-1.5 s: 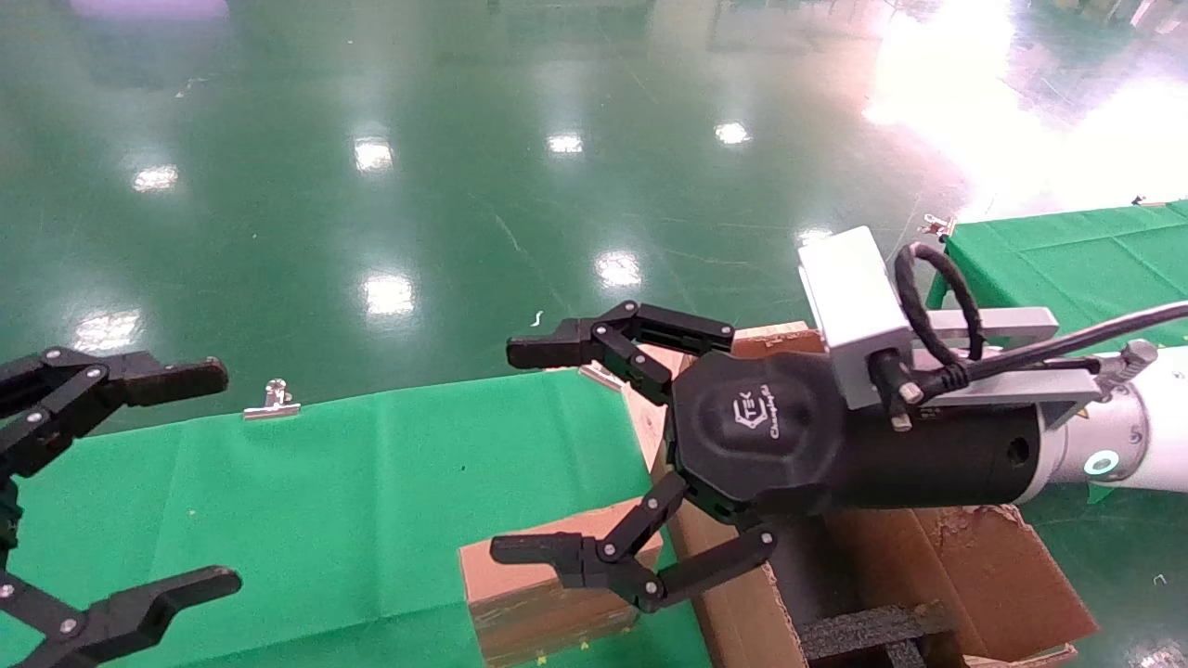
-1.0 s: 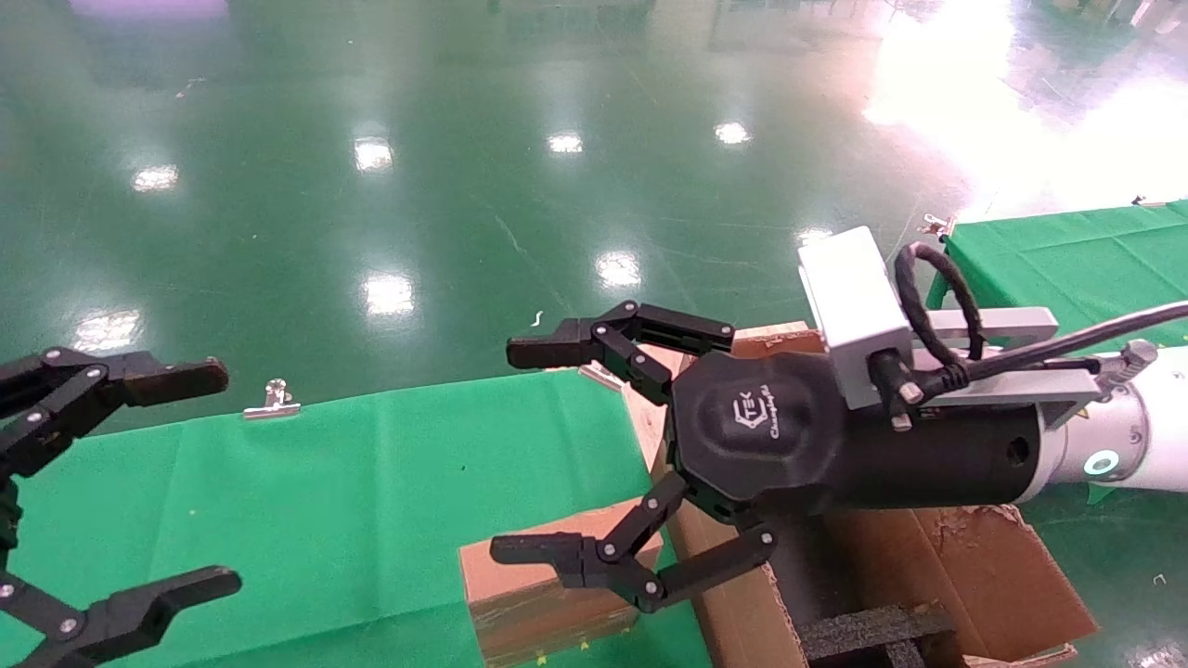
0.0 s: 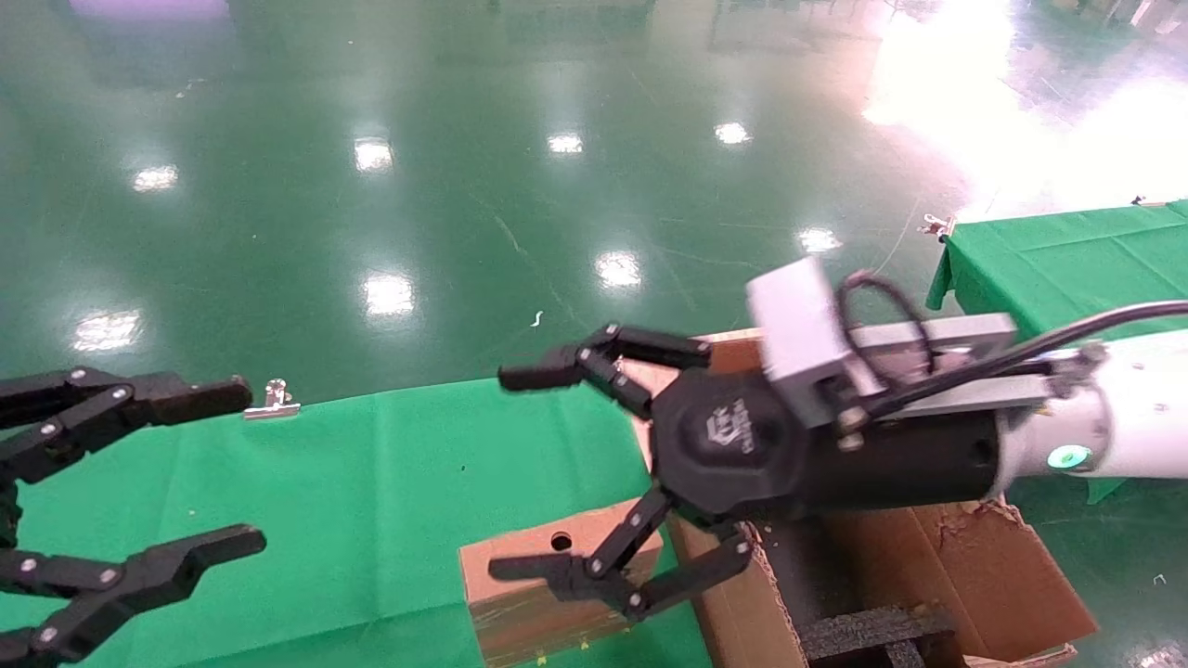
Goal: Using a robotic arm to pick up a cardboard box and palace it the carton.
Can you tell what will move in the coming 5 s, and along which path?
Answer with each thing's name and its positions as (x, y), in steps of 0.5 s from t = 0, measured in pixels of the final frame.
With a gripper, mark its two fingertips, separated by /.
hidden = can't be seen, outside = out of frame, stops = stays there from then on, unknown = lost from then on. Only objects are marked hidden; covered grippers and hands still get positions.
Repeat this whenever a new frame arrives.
small cardboard box: (561, 583) (561, 583) (561, 583) (561, 583) (561, 583) (561, 583) (561, 584) (556, 571) (562, 469) (607, 305) (704, 287)
robot's left gripper: (94, 590)/(91, 434) (121, 536)/(117, 467) (126, 508)/(125, 491) (126, 504)/(125, 494) (126, 504)/(125, 494) (125, 515)/(123, 483) (113, 555)/(109, 453) (83, 604)/(80, 426) (71, 619)/(69, 419) stops
robot's right gripper: (506, 552)/(510, 406) (517, 570)/(510, 459) (542, 569)/(522, 478) (573, 580)/(541, 499) (604, 586)/(564, 511) (607, 586)/(567, 514) (597, 580)/(568, 526) (583, 560)/(569, 533) (574, 443)/(566, 422) (627, 293)/(621, 270) (736, 260)/(733, 238)

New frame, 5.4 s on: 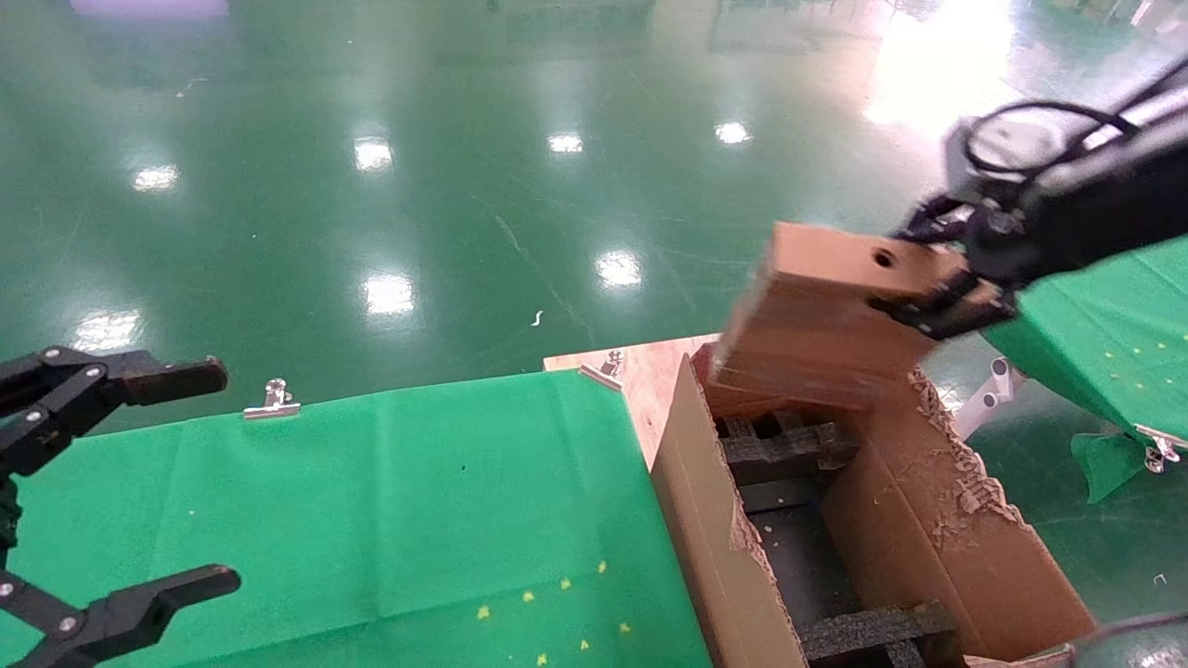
small cardboard box: (845, 319) (910, 429) (910, 453) (905, 482) (923, 481) (946, 471) (970, 462) (977, 459) (968, 462) (947, 471) (929, 485)
robot's right gripper: (864, 301)/(864, 281) (945, 411)/(946, 393) (946, 432)/(948, 415) (928, 453)/(934, 439) (923, 453)/(933, 444) (959, 433)/(972, 426) (991, 440)/(1005, 437) (997, 435)/(1012, 433) (983, 437)/(997, 435) (961, 446)/(975, 443) (935, 463)/(947, 460)

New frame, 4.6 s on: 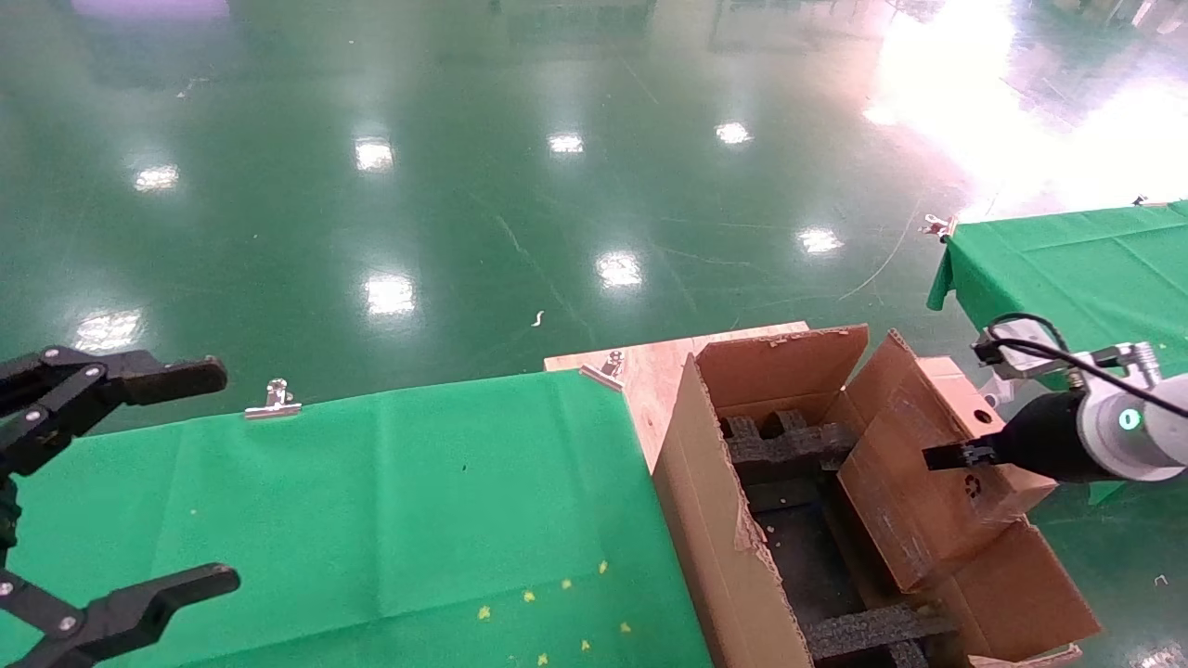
small cardboard box: (943, 473) (925, 488) (907, 503) (897, 515) (890, 525) (887, 526) (885, 525) (865, 542) stops
robot's right gripper: (956, 448)/(970, 445) (929, 469)/(941, 466) (903, 493)/(914, 490) (890, 511)/(900, 508) (881, 527)/(890, 524) (876, 528)/(886, 524) (873, 521)/(896, 513) (850, 482)/(894, 467) (778, 353)/(837, 334) (750, 305)/(812, 286) (712, 351)/(770, 328)

